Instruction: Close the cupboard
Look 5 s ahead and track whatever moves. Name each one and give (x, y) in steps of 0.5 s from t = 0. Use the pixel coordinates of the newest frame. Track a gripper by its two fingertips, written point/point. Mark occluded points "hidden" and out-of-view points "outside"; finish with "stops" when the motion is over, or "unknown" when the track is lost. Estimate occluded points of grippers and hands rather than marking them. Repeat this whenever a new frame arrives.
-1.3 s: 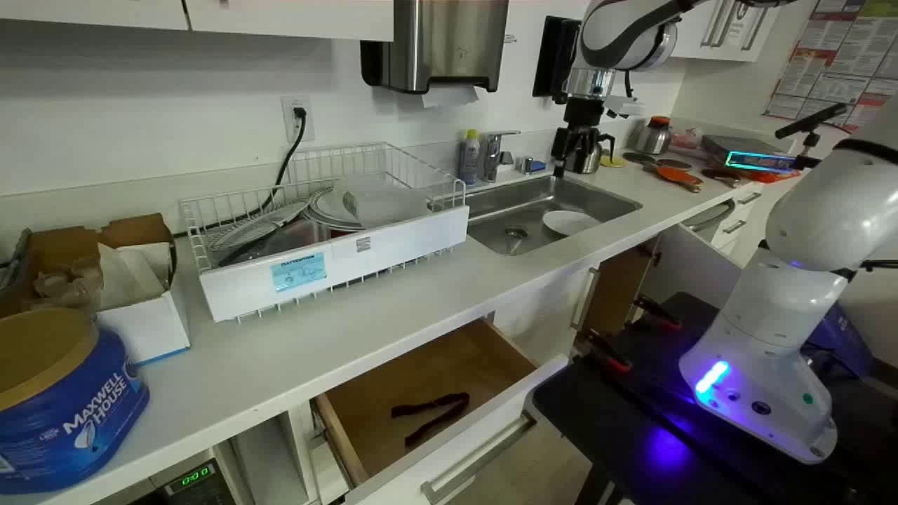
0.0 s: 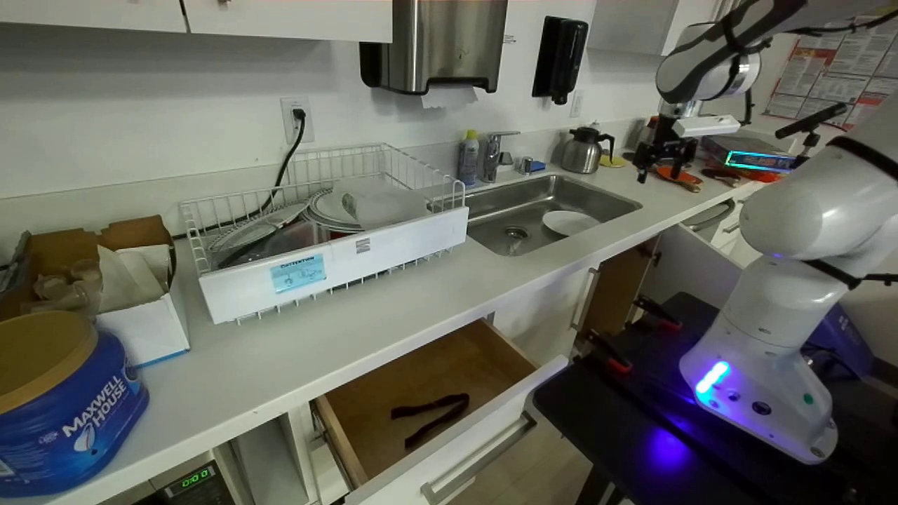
white cupboard door: (688, 296) (688, 296) (688, 296) (688, 296) (688, 296) (688, 296) (688, 296) (688, 296) (687, 297) (673, 297) (643, 296)
gripper: (673, 178)/(643, 182) (739, 205)/(702, 209) (740, 208)/(701, 206) (774, 231)/(734, 221) (772, 240)/(734, 227) (778, 235)/(744, 220) (794, 257)/(771, 245) (776, 273)/(771, 271) (747, 281)/(747, 281) (717, 284)/(717, 284) (661, 274)/(661, 273)

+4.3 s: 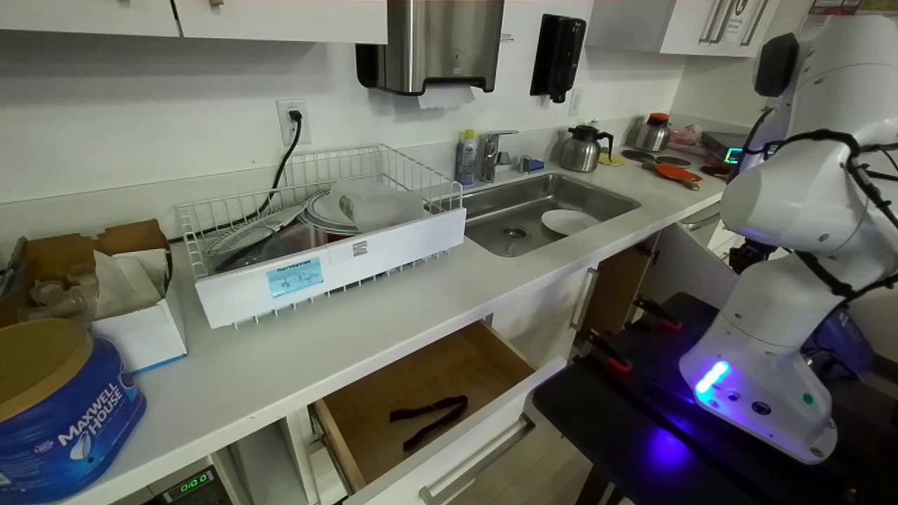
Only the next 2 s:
white cupboard door: (686, 297) (657, 296) (628, 295) (616, 295) (616, 295)
gripper: (734, 283)/(734, 283) (690, 281)/(690, 281) (634, 259)/(634, 259) (670, 238)/(669, 238) (716, 209)/(716, 209)

